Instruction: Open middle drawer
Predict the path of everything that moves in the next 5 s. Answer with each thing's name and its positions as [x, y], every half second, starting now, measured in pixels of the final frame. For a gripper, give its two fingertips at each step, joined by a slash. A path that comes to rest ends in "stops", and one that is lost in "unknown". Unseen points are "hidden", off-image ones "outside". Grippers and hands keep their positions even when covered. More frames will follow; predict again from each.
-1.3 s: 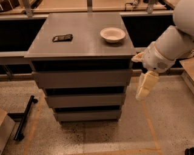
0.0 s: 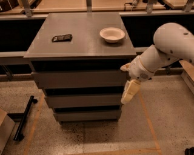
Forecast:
gripper: [121, 68]/[123, 103] [116, 72]/[118, 103] [114, 75]/[116, 105] [113, 78]/[115, 107] [112, 81]/[112, 108] [111, 85]/[111, 110] [109, 88]/[109, 112] [110, 90]/[109, 113] [111, 90]/[110, 112] [112, 90]/[110, 109] [112, 90]/[110, 108]

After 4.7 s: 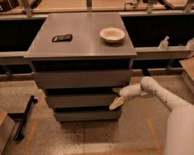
grey drawer: [85, 99] [85, 99] [85, 99] [85, 100] [85, 102] [85, 103] [85, 103] [85, 104] [85, 104] [85, 105] [85, 106]
gripper: [112, 89]/[110, 109] [112, 90]/[110, 108] [112, 90]/[109, 107] [112, 92]/[109, 106] [110, 96]/[108, 104] [109, 97]/[108, 102] [110, 96]/[108, 105] [113, 97]/[109, 111] [112, 98]/[107, 114] [113, 101]/[108, 117] [113, 104]/[109, 119]

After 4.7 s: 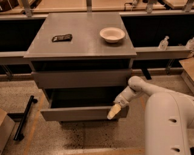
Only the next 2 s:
grey drawer: [85, 105] [85, 107] [85, 108] [85, 111] [85, 116]
gripper: [113, 102]/[109, 118] [113, 105]/[110, 120] [113, 108]/[111, 122] [116, 113]/[113, 127] [120, 121]/[117, 134]

